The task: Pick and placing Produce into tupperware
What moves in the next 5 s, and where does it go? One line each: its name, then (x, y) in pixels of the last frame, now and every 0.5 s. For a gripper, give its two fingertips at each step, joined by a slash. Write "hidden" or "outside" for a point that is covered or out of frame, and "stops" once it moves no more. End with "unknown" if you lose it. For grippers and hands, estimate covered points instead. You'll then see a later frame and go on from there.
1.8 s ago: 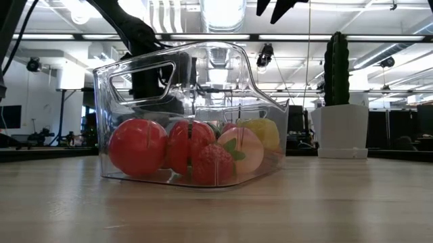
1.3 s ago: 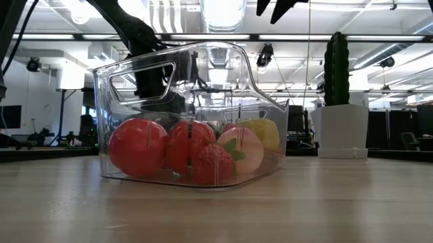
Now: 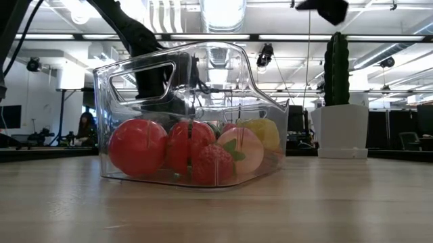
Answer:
robot's left gripper: (160, 156)/(168, 155) (156, 157)/(165, 157) (159, 157)/(165, 157) (156, 158)/(162, 158) (156, 157)/(160, 157) (170, 145)/(172, 145) (202, 76)/(203, 73) (194, 90)/(210, 73) (136, 30)/outside (12, 84)/(1, 42) outside
robot's right gripper: outside/(293, 10) (319, 40)/(315, 63) (349, 17)/(336, 45) (360, 36)/(344, 63) (355, 56)/(342, 82) stops

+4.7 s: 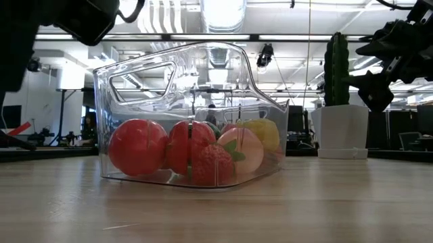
red strawberry: hidden hidden hidden hidden hidden (145, 1) (153, 78) (161, 146) stops
robot's left gripper: outside/(5, 82) outside outside outside outside outside (180, 73)/(184, 61) (178, 7)/outside (155, 21)/outside (115, 53)/(112, 33) (102, 62)/(95, 42)

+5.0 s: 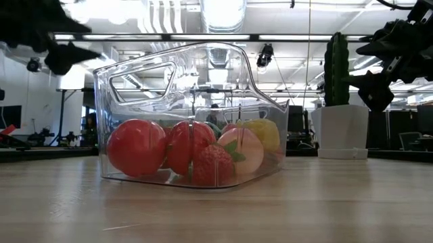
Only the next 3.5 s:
robot's left gripper: (102, 62)/(95, 42) (107, 73)/(101, 55) (105, 93)/(104, 78) (104, 104)/(103, 91) (103, 107)/(103, 94) stops

